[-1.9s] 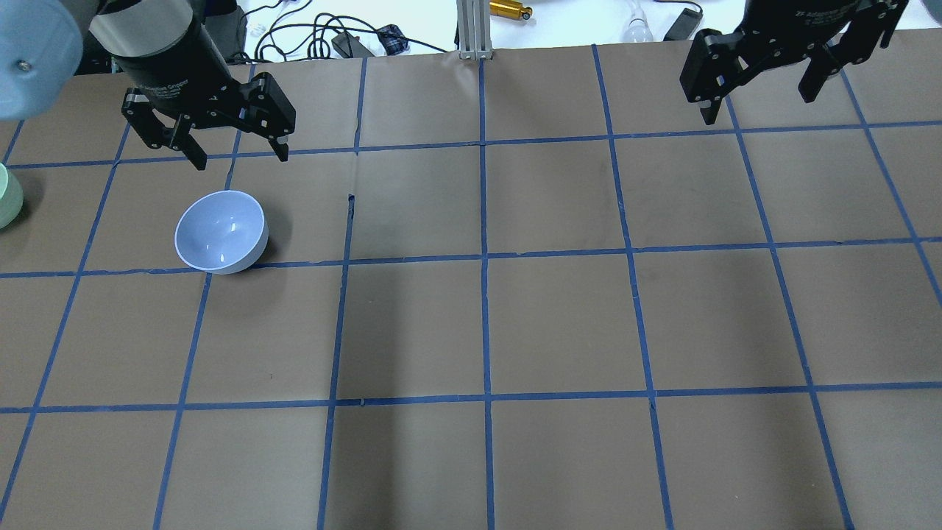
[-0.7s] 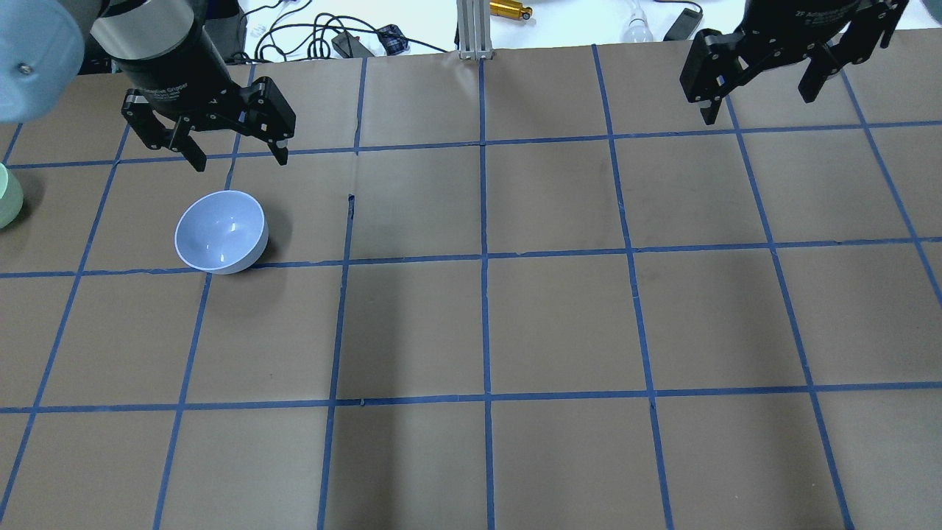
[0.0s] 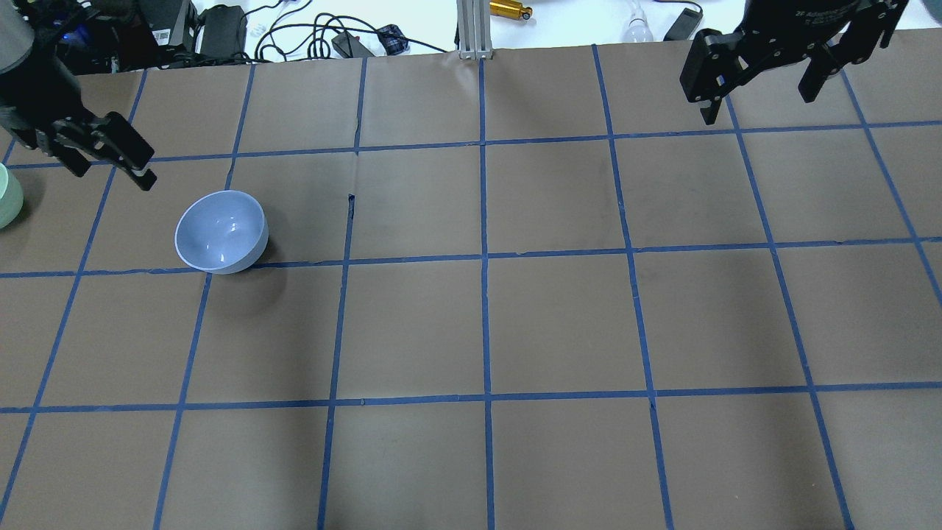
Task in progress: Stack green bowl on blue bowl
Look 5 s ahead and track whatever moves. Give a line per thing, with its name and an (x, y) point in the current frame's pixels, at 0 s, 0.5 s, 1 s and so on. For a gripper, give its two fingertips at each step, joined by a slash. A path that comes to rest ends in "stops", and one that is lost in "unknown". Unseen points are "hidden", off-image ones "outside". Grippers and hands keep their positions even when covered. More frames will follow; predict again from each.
robot's left gripper: (82, 173)/(145, 185) outside/(47, 214) outside outside outside outside outside outside outside outside outside

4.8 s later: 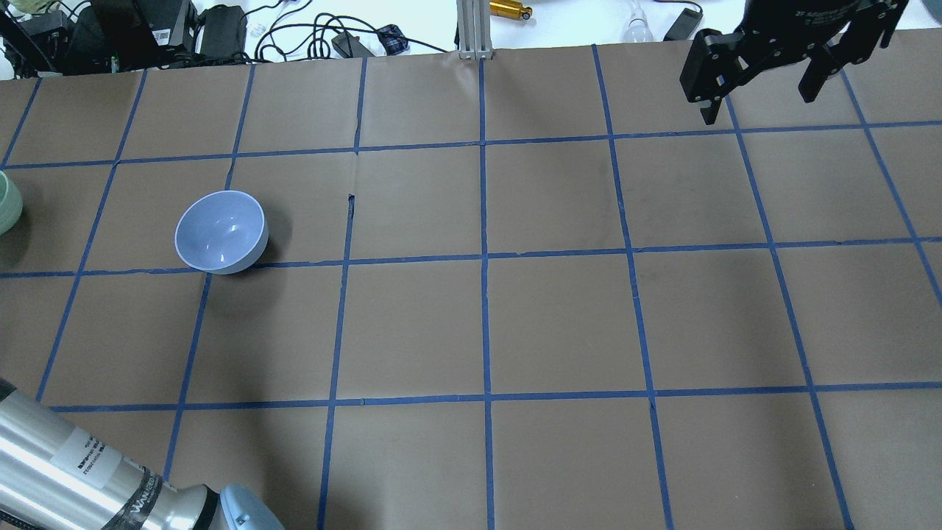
green bowl: (0, 202) (0, 197) (9, 186) (25, 171) (107, 159) (172, 190) (196, 208) (213, 224) stops
robot's left gripper: outside outside outside outside (85, 198)/(84, 201) (157, 238)/(157, 240) (179, 253)/(179, 255) (190, 244)/(187, 264) (181, 214)/(178, 267) (194, 180)/(207, 233) (208, 165)/(240, 208)

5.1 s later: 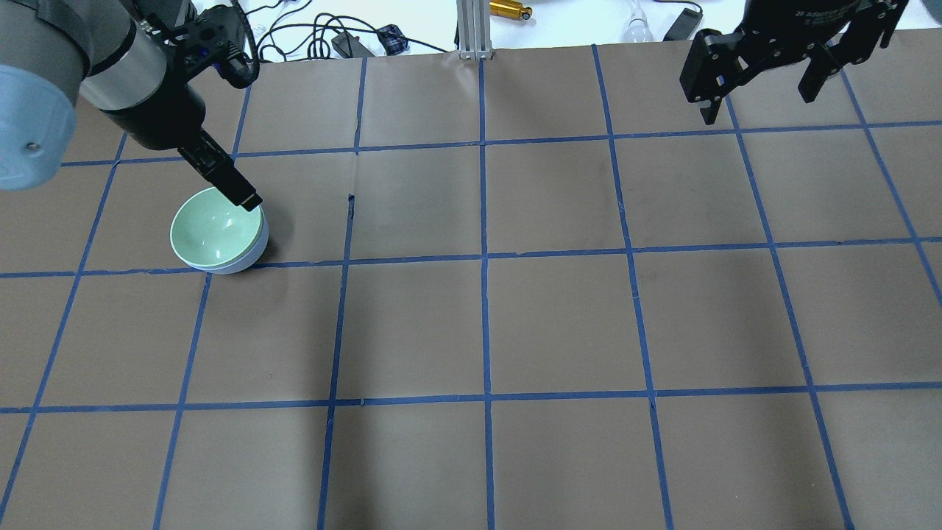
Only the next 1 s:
robot's left gripper: (215, 164)/(252, 205) (218, 172)/(276, 195) (224, 183)/(296, 187)

